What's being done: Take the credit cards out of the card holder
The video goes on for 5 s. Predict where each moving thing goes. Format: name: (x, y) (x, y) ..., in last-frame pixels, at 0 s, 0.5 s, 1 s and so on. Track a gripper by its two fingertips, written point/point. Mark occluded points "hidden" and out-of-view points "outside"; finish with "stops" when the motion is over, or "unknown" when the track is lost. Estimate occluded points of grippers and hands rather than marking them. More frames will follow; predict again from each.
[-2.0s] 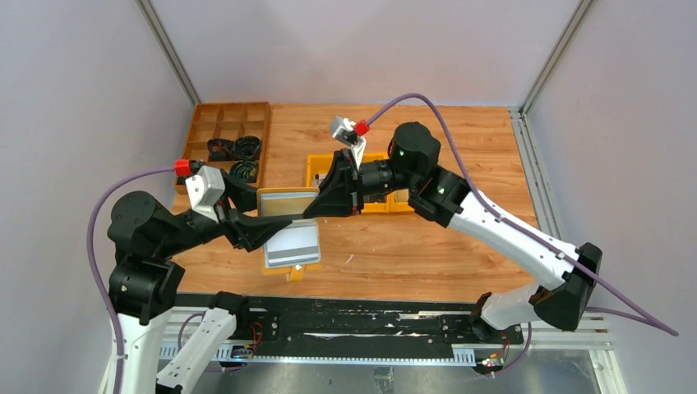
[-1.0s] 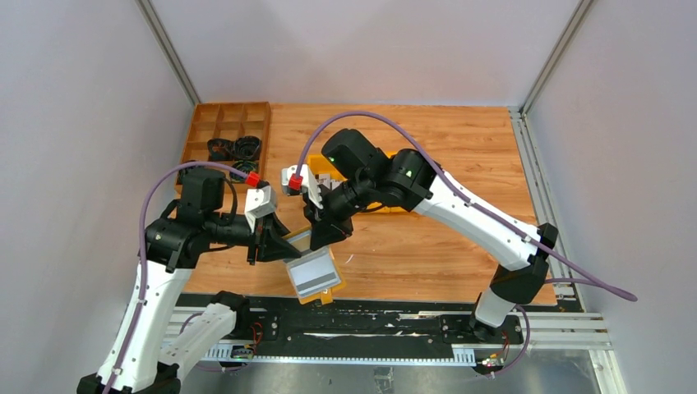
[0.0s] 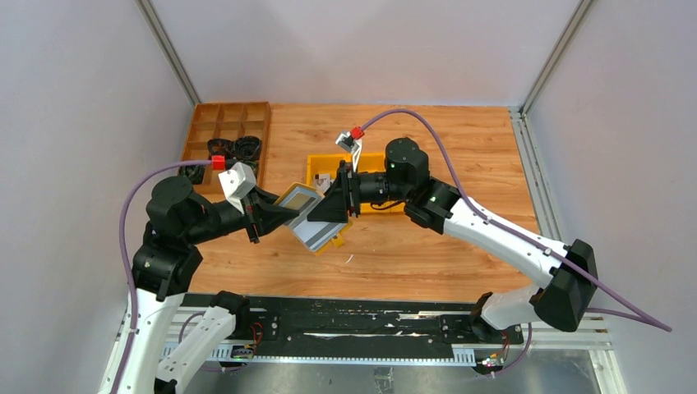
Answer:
yellow card holder with grey sleeves: (311, 218) (317, 226) (324, 235) (322, 241) (320, 246) (314, 222) (304, 204) (303, 201) (303, 205) (302, 207) (302, 213)
gold credit card: (297, 202) (302, 214) (306, 226) (304, 235) (302, 242) (303, 224) (294, 206) (292, 204) (294, 209) (293, 211) (291, 218)
robot's left gripper: (297, 206)/(298, 209) (302, 210)/(308, 230) (311, 228)/(311, 241) (312, 242)/(310, 249) (311, 249)/(309, 253) (311, 224)/(312, 227) (302, 205)/(304, 207) (299, 200)/(301, 202) (302, 208)/(303, 211) (301, 208)/(302, 211) (302, 217)/(303, 225)
robot's right gripper: (308, 217)/(311, 210) (320, 226)/(320, 226) (329, 241)/(329, 241) (323, 248)/(323, 248) (324, 251)/(323, 247) (343, 215)/(346, 198) (321, 225)/(324, 216) (312, 221)/(316, 215) (312, 215)/(313, 211) (306, 213)/(306, 212) (306, 215)/(306, 215)

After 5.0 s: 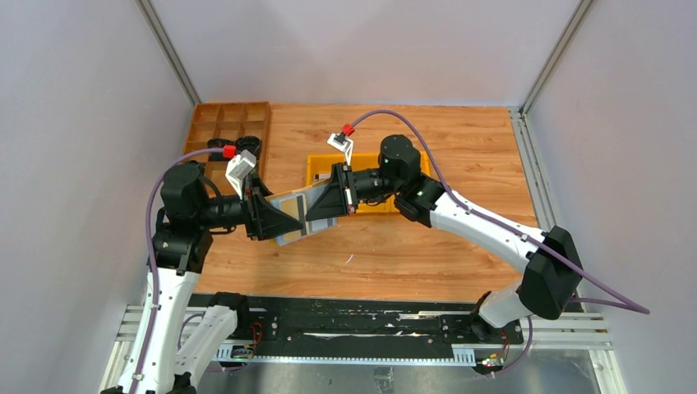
yellow card holder with grey sleeves: (302, 213) (304, 222) (303, 218) (304, 212) (302, 204) (294, 201) (293, 208) (295, 216) (297, 221) stops
gold credit card: (291, 218) (298, 226) (297, 222) (303, 217) (325, 200) (381, 171) (404, 174) (408, 189) (408, 190) hidden hidden
robot's left gripper: (302, 217)/(303, 224) (303, 230)/(302, 233) (301, 222)/(302, 225) (301, 217)/(302, 220) (302, 211)/(303, 214) (289, 202)/(291, 205) (286, 211)/(289, 215) (290, 219)/(291, 224) (292, 225)/(293, 229) stops
robot's right gripper: (306, 215)/(306, 215) (316, 216)/(316, 216) (310, 220)/(310, 218) (309, 217)/(309, 217) (325, 213)/(325, 213) (385, 174)/(385, 174) (414, 175)/(414, 175) (406, 183)/(410, 183) (362, 161)/(373, 154) (322, 232)/(319, 210) (308, 222)/(308, 222)

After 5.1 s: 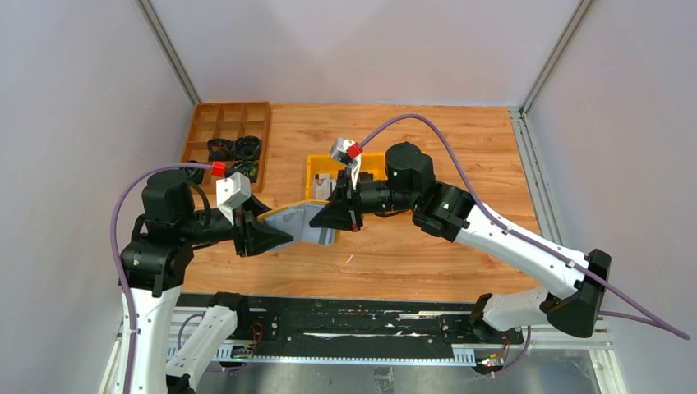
yellow card holder with grey sleeves: (300, 224) (311, 224) (303, 219) (299, 218) (302, 221) (296, 208) (290, 212) (293, 229) (299, 238) (302, 241) (303, 245)
black credit card: hidden hidden hidden hidden (278, 220) (271, 209) (274, 211) (279, 229) (284, 238) (286, 244) (287, 246)
robot's left gripper: (291, 224)/(294, 236) (290, 228)/(293, 242) (285, 213)/(294, 253) (280, 211)/(293, 246) (281, 219)/(282, 222) (274, 212)/(274, 212) (274, 216)/(274, 216) (282, 234)/(282, 234) (287, 240)/(287, 241) (288, 238)/(290, 249) (293, 243)/(293, 243)
robot's right gripper: (310, 220)/(310, 219) (318, 218)/(318, 217) (312, 212)/(313, 211) (306, 214)/(306, 214) (303, 218)/(304, 217) (325, 198)/(338, 182) (291, 215)/(301, 190) (304, 219)/(312, 188) (313, 240)/(309, 209) (312, 240)/(311, 237) (318, 246)/(316, 239)

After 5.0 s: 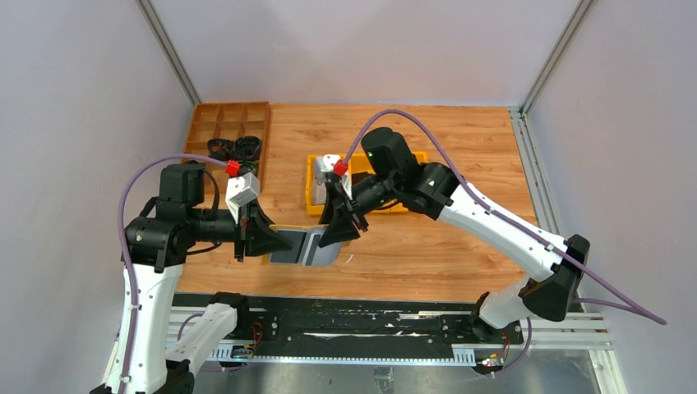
yellow card holder with grey sleeves: (303, 245) (296, 225) (299, 219) (300, 218) (298, 219) (296, 221) (298, 221) (297, 218) (294, 216) (295, 221) (298, 223)
black credit card: (288, 246) (286, 226) (289, 221) (290, 220) (288, 222) (287, 224) (290, 224) (291, 221) (288, 219) (292, 224) (297, 225)
robot's left gripper: (293, 243)/(293, 243) (291, 224)/(291, 224) (293, 217)/(293, 217) stops
robot's right gripper: (319, 244)/(315, 235) (328, 206)/(328, 193) (303, 219)/(304, 214) (302, 223)/(303, 216) (303, 224)/(304, 217) (299, 221)/(299, 221) (308, 225)/(308, 225) (309, 227)/(308, 219) (301, 218)/(301, 218) (306, 224)/(306, 224) (312, 226)/(312, 226)

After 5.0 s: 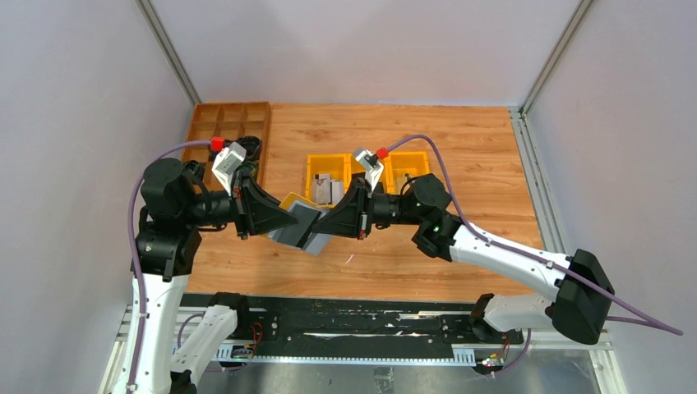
yellow card holder with grey sleeves: (298, 223) (296, 212) (295, 207) (295, 205) (297, 207) (296, 209) (294, 211) (292, 214) (294, 218) (296, 224) (298, 231)
black credit card: (297, 225) (295, 215) (296, 212) (294, 210) (308, 216) (326, 213) (344, 201) (363, 190) (368, 187) (368, 188) hidden
robot's left gripper: (298, 216)/(298, 217) (297, 205)/(297, 206) (297, 201)/(297, 202) (296, 198)/(296, 199) (296, 201)/(297, 202) (291, 194)/(292, 195) (285, 198)/(285, 199) (286, 205)/(286, 206) (287, 207)/(287, 208) (288, 213)/(289, 214) (290, 221)/(290, 222)
robot's right gripper: (312, 226)/(312, 226) (308, 219)/(308, 219) (310, 221)/(308, 215) (301, 213)/(301, 211) (311, 222)/(311, 222) (341, 209)/(341, 209) (369, 190)/(369, 190) (366, 194)/(366, 194) (364, 183)/(364, 183) (362, 174)/(375, 173) (342, 198)/(346, 177)

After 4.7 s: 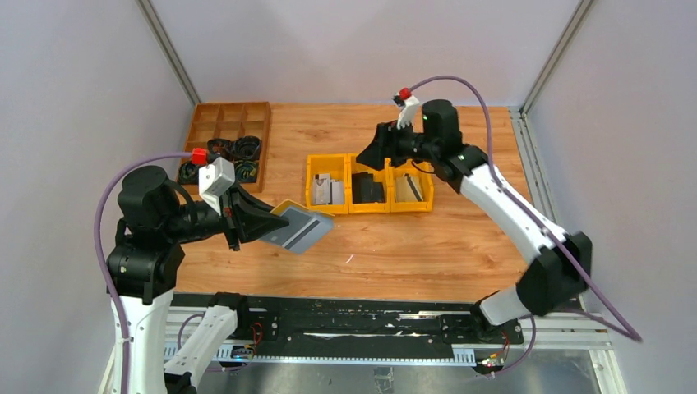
yellow card holder with grey sleeves: (297, 226) (298, 234) (298, 243) (299, 244) (302, 239) (304, 237) (304, 239) (303, 240) (300, 240) stops
robot's left gripper: (289, 217)/(289, 219) (291, 226)/(291, 227) (291, 231)/(291, 232) (290, 222)/(291, 236) (290, 223)/(291, 232) (292, 233)/(292, 234) (292, 227)/(293, 243) (286, 219)/(293, 252) (291, 223)/(294, 254) (291, 233)/(291, 238) (287, 237)/(287, 237)
robot's right gripper: (356, 159)/(372, 153) (322, 227)/(315, 195) (302, 252)/(298, 240) (299, 246)/(299, 244) (311, 229)/(311, 228) (300, 229)/(299, 219) (306, 242)/(306, 242) (306, 240)/(306, 240) (301, 239)/(301, 239) stops

